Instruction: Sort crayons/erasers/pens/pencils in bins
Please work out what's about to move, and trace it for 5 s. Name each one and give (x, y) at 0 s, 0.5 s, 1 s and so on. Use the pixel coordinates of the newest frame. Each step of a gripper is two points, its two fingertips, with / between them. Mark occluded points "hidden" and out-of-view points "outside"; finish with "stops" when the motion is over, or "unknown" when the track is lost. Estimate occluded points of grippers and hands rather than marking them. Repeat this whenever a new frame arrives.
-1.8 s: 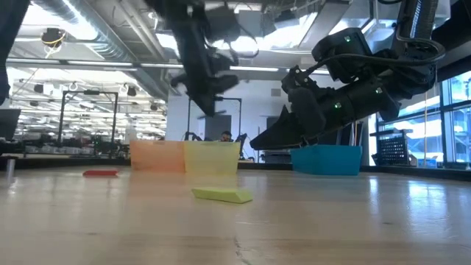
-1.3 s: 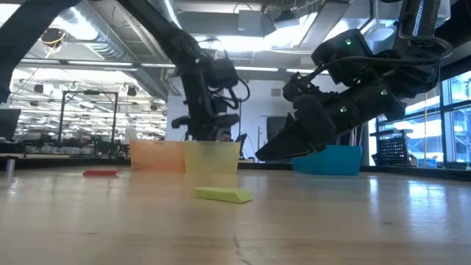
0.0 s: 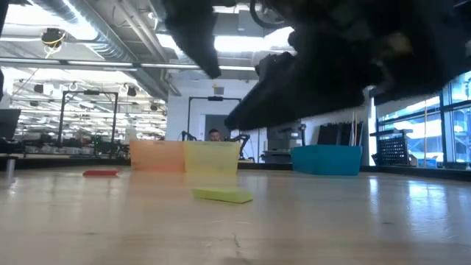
yellow eraser: (222, 195) (222, 195) (208, 194) (224, 166) (232, 149) (230, 140) (233, 184) (233, 184) (233, 184) (226, 184) (226, 184)
robot's left gripper: (214, 79)/(216, 77) (197, 118)/(197, 117) (190, 128)/(191, 127) (186, 127)/(188, 124) (199, 129)/(203, 128) (206, 140)/(204, 136) (225, 133)/(225, 128) (222, 146)/(221, 144) (218, 157)/(217, 157) (217, 157)/(216, 157) (211, 160)/(211, 160)
robot's right gripper: (238, 129)/(226, 128) (232, 209)/(226, 198) (230, 220)/(228, 215) (236, 168)/(235, 164) (240, 148)/(238, 144) (239, 134)/(237, 129) (239, 133)/(237, 128) (248, 169)/(243, 163) (240, 196)/(239, 188) (242, 198)/(242, 197) (239, 184)/(239, 184)

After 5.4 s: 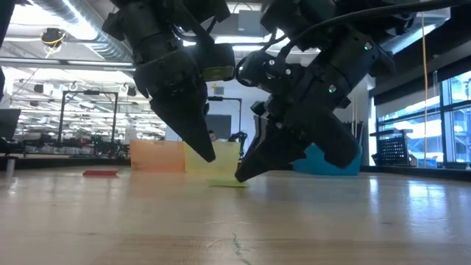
yellow eraser: (228, 183) (228, 183) (228, 183) (227, 183) (228, 175) (243, 156) (275, 184) (275, 184) (278, 175) (282, 165) (285, 150)
robot's left gripper: (211, 160)/(211, 160) (211, 160)/(211, 160) (212, 160)/(212, 160) (205, 163)/(205, 162) (203, 164)/(203, 163) (205, 162)/(206, 162) (228, 143)/(227, 145) (235, 134)/(237, 136) (233, 133)/(238, 133) stops
robot's right gripper: (238, 179)/(237, 179) (249, 187)/(242, 179) (240, 194)/(235, 187) (239, 194)/(238, 192) (235, 186)/(235, 185) (244, 139)/(244, 139) (252, 137)/(252, 137) (286, 158)/(282, 158) (276, 190)/(277, 188) (280, 191)/(279, 190) (287, 166)/(286, 165)

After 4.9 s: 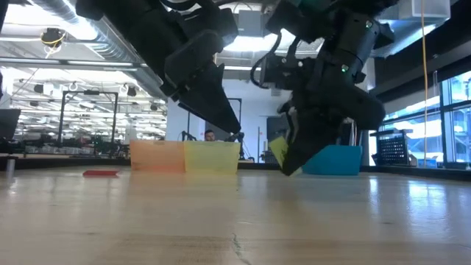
yellow eraser: (286, 156) (281, 127) (277, 113) (273, 109) (261, 91) (257, 68) (291, 92) (321, 122) hidden (325, 135) hidden
robot's left gripper: (232, 130)/(237, 131) (256, 106)/(264, 103) (265, 103)/(270, 98) (265, 106)/(269, 103) (263, 103)/(263, 103) (249, 54)/(249, 54) (287, 92)/(288, 92) (319, 113)/(319, 113) (313, 147)/(314, 147) (320, 134)/(324, 132) (319, 127)/(323, 124)
robot's right gripper: (285, 174)/(283, 173) (275, 134)/(273, 133) (271, 130)/(270, 129) (264, 123)/(262, 123) (264, 125)/(262, 123) (303, 137)/(302, 129) (341, 154)/(338, 151) (363, 112)/(369, 110) (356, 90)/(363, 94) (349, 81)/(356, 84) (348, 80)/(356, 83)

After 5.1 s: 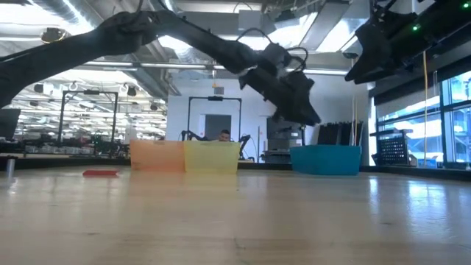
robot's left gripper: (316, 124)/(320, 121) (285, 102)/(289, 99) (217, 82)/(220, 79) (167, 103)/(170, 101) (140, 116)/(143, 114) (123, 114)/(127, 113) (124, 110)/(128, 110) (116, 107)/(120, 104) (113, 101)/(117, 99) (119, 94)/(123, 92) (116, 102)/(121, 99)
robot's right gripper: (346, 79)/(354, 82) (313, 78)/(318, 82) (267, 67)/(270, 73) (194, 87)/(199, 91) (123, 139)/(132, 140) (99, 168)/(112, 166) (115, 180)/(118, 180) (148, 158)/(148, 158) (146, 128)/(147, 128) (117, 158)/(127, 157) (105, 181)/(111, 180)

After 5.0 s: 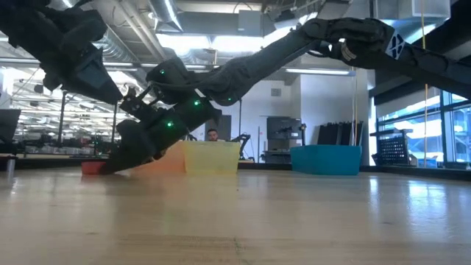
red eraser: (96, 168) (112, 168) (161, 131) (210, 96) (253, 110) (284, 129) (289, 131) (286, 132) (288, 138) (287, 132) (284, 119)
robot's left gripper: (116, 102)/(121, 99) (111, 110)/(116, 106) (132, 93)/(134, 85) (166, 87)/(167, 80) (234, 96)/(236, 90) (284, 126)/(288, 126) (286, 143)/(289, 146) (282, 151)/(283, 152) (283, 146)/(287, 148) (288, 138)/(290, 139) (282, 120)/(282, 120)
robot's right gripper: (105, 181)/(111, 180) (117, 181)/(118, 181) (172, 139)/(171, 139) (220, 93)/(219, 93) (274, 118)/(273, 118) (306, 144)/(305, 144) (299, 135)/(298, 135) (297, 135)/(296, 135) (301, 147)/(301, 147) (295, 141)/(295, 141) (307, 140)/(306, 140)

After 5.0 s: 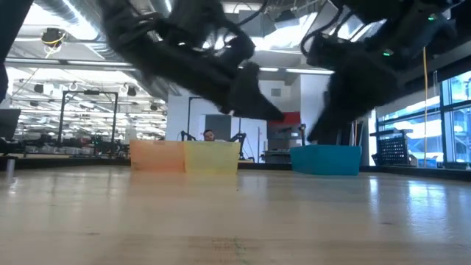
red eraser: (284, 119) (297, 127) (310, 136) (321, 142) hidden hidden hidden hidden hidden hidden hidden
robot's left gripper: (282, 120)/(282, 120) (296, 94)/(296, 94) (317, 112)/(318, 112) (318, 147)/(318, 147) (315, 150)/(317, 149) (323, 131)/(329, 129) (317, 72)/(323, 69) (263, 50)/(268, 44) (222, 26)/(224, 19) (176, 25)/(178, 21) (134, 73)/(136, 73)
robot's right gripper: (307, 140)/(306, 140) (349, 127)/(338, 129) (364, 135)/(359, 131) (355, 62)/(360, 66) (355, 61)/(359, 63) (354, 60)/(359, 63) (357, 57)/(361, 61) (341, 60)/(345, 65) (307, 23)/(303, 38) outside/(212, 17) (76, 66)/(91, 77)

